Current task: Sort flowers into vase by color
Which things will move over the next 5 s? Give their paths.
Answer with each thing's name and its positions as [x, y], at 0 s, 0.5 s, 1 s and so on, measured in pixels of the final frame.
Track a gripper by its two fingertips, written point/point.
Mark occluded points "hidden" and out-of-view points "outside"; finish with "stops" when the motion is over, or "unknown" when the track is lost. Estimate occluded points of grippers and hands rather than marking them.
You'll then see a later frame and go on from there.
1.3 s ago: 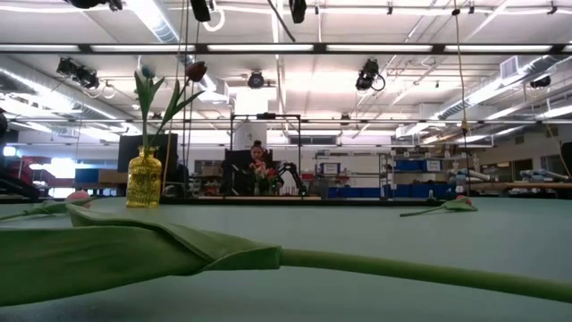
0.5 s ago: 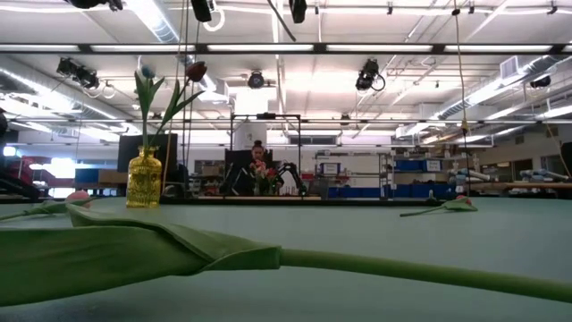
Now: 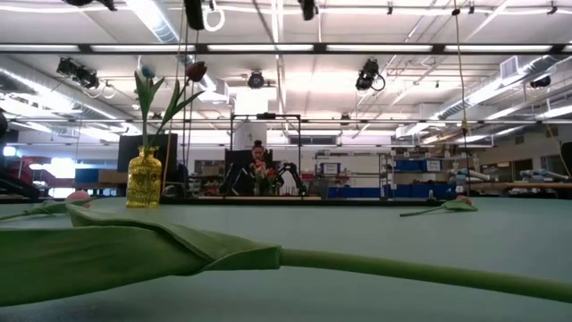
red tulip: [263, 18] [224, 33] [185, 47] [155, 62] [159, 84] [162, 107] [165, 115] stops
robot's left gripper: outside [189, 31]/[189, 31] [156, 53]/[156, 53] [153, 52]/[153, 52] [162, 76]/[162, 76] [149, 74]/[160, 73] [131, 46]/[145, 45] [150, 46]/[157, 35] [146, 68]/[149, 57] [147, 67]/[145, 57] [145, 66]/[143, 54]
robot's right gripper: outside outside outside outside outside outside outside [353, 39]/[360, 45] [399, 46]/[410, 52] [489, 73]/[511, 79] outside

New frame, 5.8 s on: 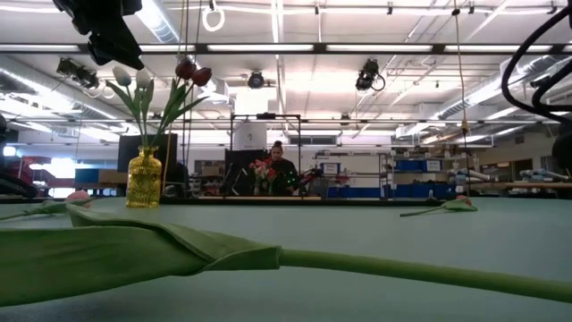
red tulip: hidden [552, 182] [456, 142] [327, 80] [282, 48] [275, 41] [242, 36] [184, 39] [164, 46] hidden hidden
robot's left gripper: [141, 69]/[139, 56] [141, 69]/[140, 56] [177, 40]/[179, 22] [216, 3]/outside [270, 1]/outside outside outside outside outside outside outside
robot's right gripper: outside outside [408, 107]/[409, 107] [317, 13]/[317, 14] outside outside outside outside outside outside outside

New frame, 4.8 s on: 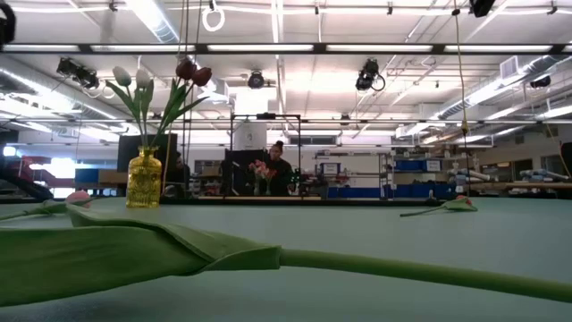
robot's left gripper: outside outside outside outside outside outside outside [119, 3]/outside [114, 125]/[115, 124] [76, 182]/[76, 182] [52, 189]/[67, 187]

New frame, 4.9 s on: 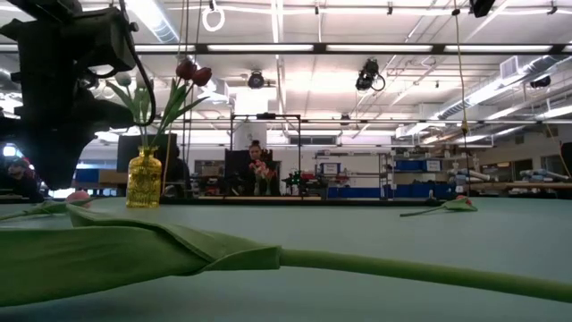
pink tulip: [50, 207] [51, 209] [58, 202] [73, 182] [100, 55] hidden hidden hidden hidden hidden hidden
robot's left gripper: [54, 188]/[63, 187] [42, 199]/[70, 199] [56, 215]/[74, 216] [97, 186]/[98, 186] [131, 56]/[131, 56] outside outside outside outside outside outside

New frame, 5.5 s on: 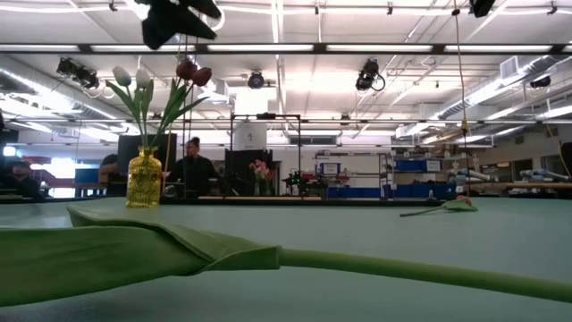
coral pink tulip: [447, 207] [447, 207] [447, 207] [447, 207] [444, 207] [440, 207] [423, 197] [361, 123] [297, 65] [245, 43] [194, 21]
robot's left gripper: [215, 36]/[219, 16] [233, 92]/[243, 78] [222, 105]/[233, 94] [217, 116]/[228, 109] [205, 124]/[212, 119] [205, 125]/[210, 121] [204, 127]/[209, 124] [210, 125]/[216, 121] [194, 67]/[199, 53] [170, 20]/[167, 2] [174, 6]/outside
robot's right gripper: outside outside [394, 42]/[401, 51] [432, 181]/[442, 181] [430, 207]/[439, 207] [438, 217]/[447, 217] [434, 210]/[435, 210] [350, 117]/[350, 117] [293, 39]/[293, 39] [231, 0]/[231, 1] outside

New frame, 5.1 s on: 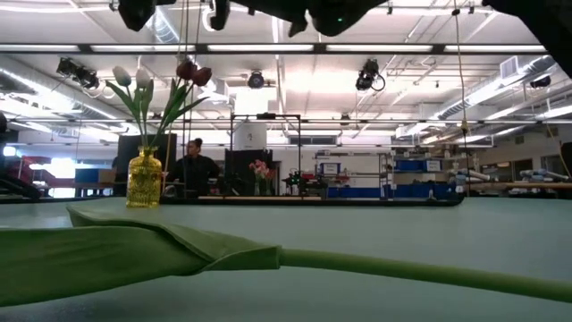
coral pink tulip: [183, 16] [185, 22] [186, 29] [85, 217] [85, 218] [83, 215] [82, 211] [80, 207] hidden hidden hidden
robot's left gripper: [175, 1]/outside [158, 5]/outside outside [123, 43]/[115, 24] [115, 54]/[107, 39] [113, 57]/[106, 41] [104, 62]/[101, 45] [108, 63]/[104, 48] [119, 19]/outside outside outside
robot's right gripper: outside outside outside [174, 54]/[175, 57] [174, 105]/[177, 110] [95, 146]/[109, 156] [35, 213]/[52, 215] [90, 193]/[91, 194] [172, 44]/[172, 45] outside outside

